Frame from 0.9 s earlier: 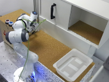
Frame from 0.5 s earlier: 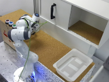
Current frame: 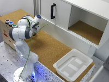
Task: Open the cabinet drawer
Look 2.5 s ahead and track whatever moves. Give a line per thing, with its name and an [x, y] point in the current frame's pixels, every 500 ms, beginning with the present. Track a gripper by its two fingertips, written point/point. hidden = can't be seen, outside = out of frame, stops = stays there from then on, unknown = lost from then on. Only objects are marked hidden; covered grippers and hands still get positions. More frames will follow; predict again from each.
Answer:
wooden drawer with black handle: [23, 31] [24, 31] [24, 32] [25, 33] [28, 35] [29, 36]
gripper: [34, 32]/[31, 28] [33, 32]/[31, 29] [33, 31]/[32, 30] [35, 32]/[34, 31] [39, 35]/[38, 33] [42, 36]/[41, 35]

